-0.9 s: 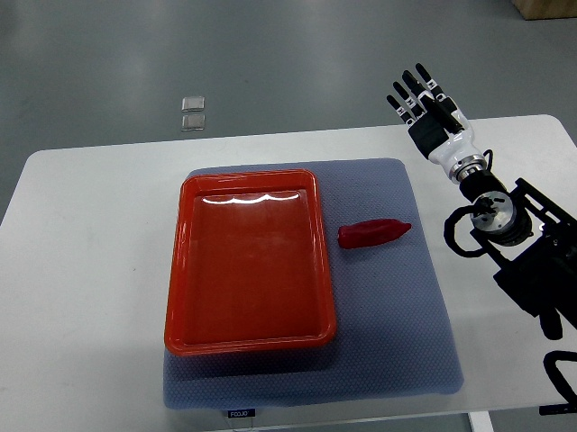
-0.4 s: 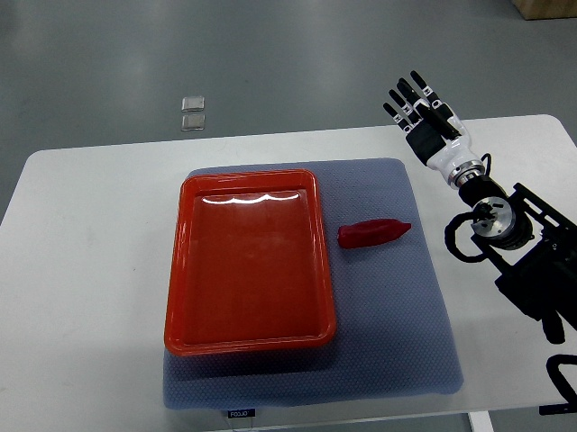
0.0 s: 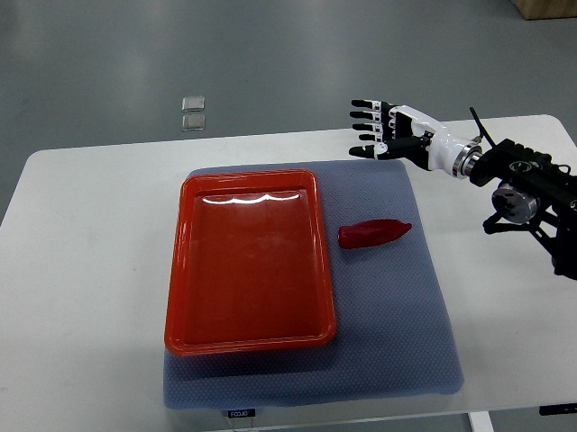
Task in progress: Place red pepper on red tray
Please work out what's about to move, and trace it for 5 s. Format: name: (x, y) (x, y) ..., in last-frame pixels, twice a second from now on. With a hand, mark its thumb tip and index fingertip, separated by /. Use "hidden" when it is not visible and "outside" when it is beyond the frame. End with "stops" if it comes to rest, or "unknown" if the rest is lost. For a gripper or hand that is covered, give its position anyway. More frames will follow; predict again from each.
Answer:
red pepper: (373, 233) (373, 233) (373, 233) (373, 233) (376, 232) (380, 188) (270, 183) (240, 217) (246, 239) (248, 247) (246, 244)
five-fingered robot hand: (380, 150)/(352, 103) (376, 213)/(340, 165) (370, 238)/(335, 193) (379, 246)/(349, 213) (388, 242)/(364, 219) (396, 196)/(374, 174) (289, 189)/(264, 167) (256, 223)/(232, 202) (261, 244)/(239, 224) (271, 230)/(247, 206) (299, 163)/(280, 127)

